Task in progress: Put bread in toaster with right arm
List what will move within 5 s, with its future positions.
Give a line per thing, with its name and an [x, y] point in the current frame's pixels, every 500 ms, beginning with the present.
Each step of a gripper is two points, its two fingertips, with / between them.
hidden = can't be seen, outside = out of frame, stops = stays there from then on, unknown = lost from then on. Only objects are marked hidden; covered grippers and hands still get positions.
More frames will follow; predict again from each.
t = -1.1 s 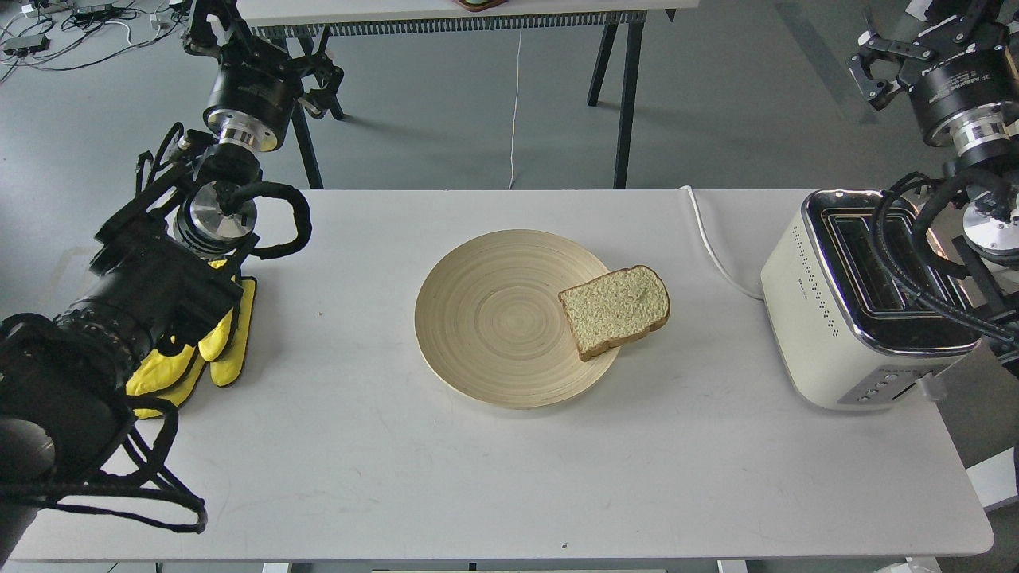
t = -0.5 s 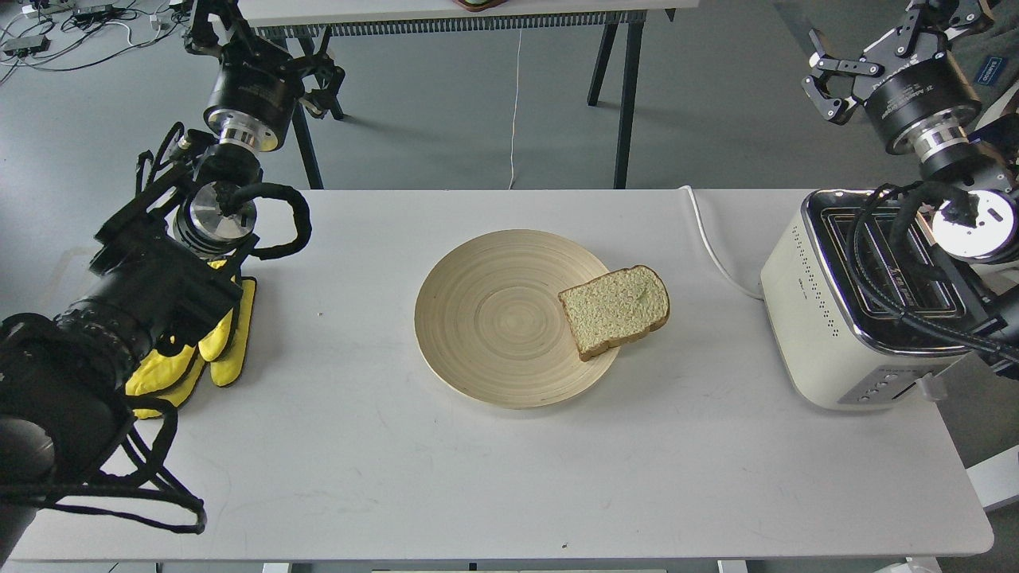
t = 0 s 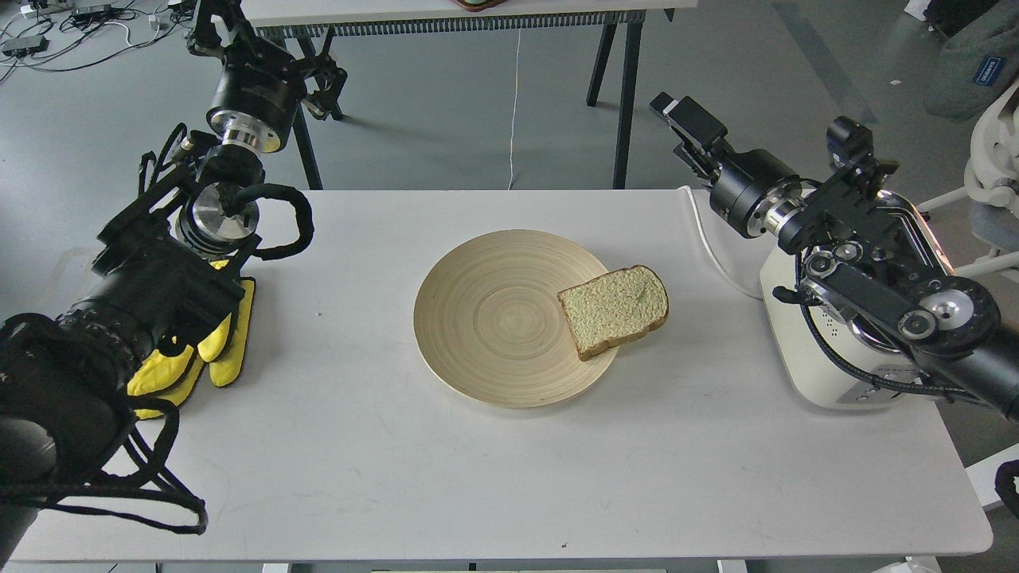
slice of bread: [615, 310] [615, 310] [615, 310] [615, 310] [609, 296] [683, 259] [824, 204] [931, 171] [904, 219] [910, 232] [913, 234]
robot's right gripper: [681, 88]/[696, 135] [602, 243]/[639, 259] [639, 249]/[677, 264] [649, 291]/[674, 300] [656, 263]/[658, 264] [652, 241]/[652, 241] [782, 136]/[782, 136] outside [973, 187]/[973, 187] [986, 190]/[986, 190] [999, 188]/[999, 188]

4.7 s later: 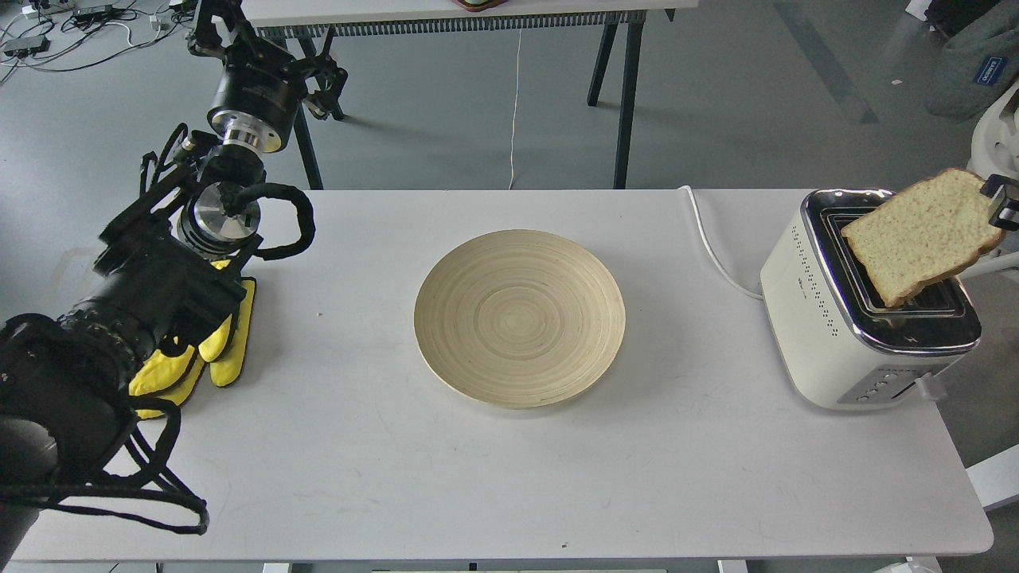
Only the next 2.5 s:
slice of bread: [922, 234] [905, 234] [879, 244] [860, 255] stops
robot's right gripper: [999, 187]/[999, 187] [985, 190]/[986, 191] [907, 190]/[950, 198] [905, 53]/[936, 99] outside/[859, 36] outside/[886, 36]

